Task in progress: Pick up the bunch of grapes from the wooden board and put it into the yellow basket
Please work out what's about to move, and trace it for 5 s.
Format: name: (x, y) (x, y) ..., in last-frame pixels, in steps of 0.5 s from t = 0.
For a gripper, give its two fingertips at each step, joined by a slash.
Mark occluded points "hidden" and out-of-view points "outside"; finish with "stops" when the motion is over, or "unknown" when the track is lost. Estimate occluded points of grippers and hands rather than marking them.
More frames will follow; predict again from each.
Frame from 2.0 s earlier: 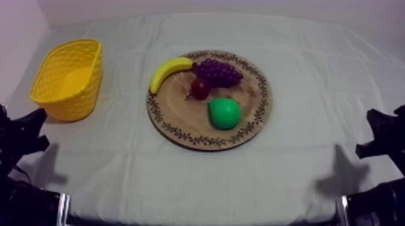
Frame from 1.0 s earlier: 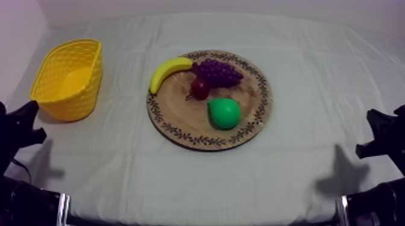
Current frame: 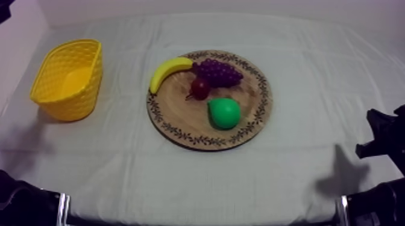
robot's left gripper: outside outside outside outside (190, 25)/(190, 25) (197, 25)/(197, 26) (172, 21)/(190, 57) (183, 32)/(201, 69) (198, 50)/(214, 83) (206, 56)/(222, 86) (204, 61)/(220, 89)

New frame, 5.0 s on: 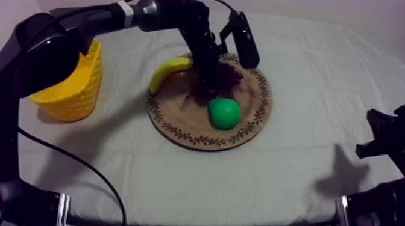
purple grape bunch: (219, 73) (220, 75) (219, 75) (220, 71) (224, 64) (209, 37) (184, 12) (132, 15) (79, 17) (50, 28) (55, 52)
robot's left gripper: (204, 61)/(220, 89) (204, 64)/(220, 90) (205, 65)/(220, 89) (207, 66)/(220, 85) (210, 61)/(223, 81) (202, 42)/(221, 62) (160, 4)/(188, 16) (78, 5)/(104, 6) (40, 18)/(65, 13) (42, 34)/(66, 30) (45, 63)/(70, 58)

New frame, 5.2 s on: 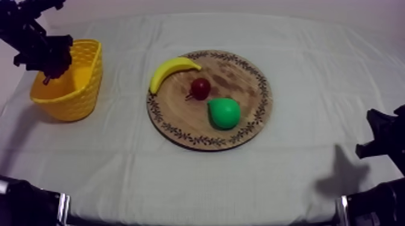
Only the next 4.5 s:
purple grape bunch: (56, 61) (62, 72) (67, 84) (74, 83) stops
robot's left gripper: (46, 66)/(71, 59) (43, 66)/(77, 57) (45, 62)/(76, 56) (48, 63)/(56, 61) (44, 74)/(46, 73) (41, 101)/(41, 101) (36, 117)/(36, 117) (28, 111)/(28, 111) stops

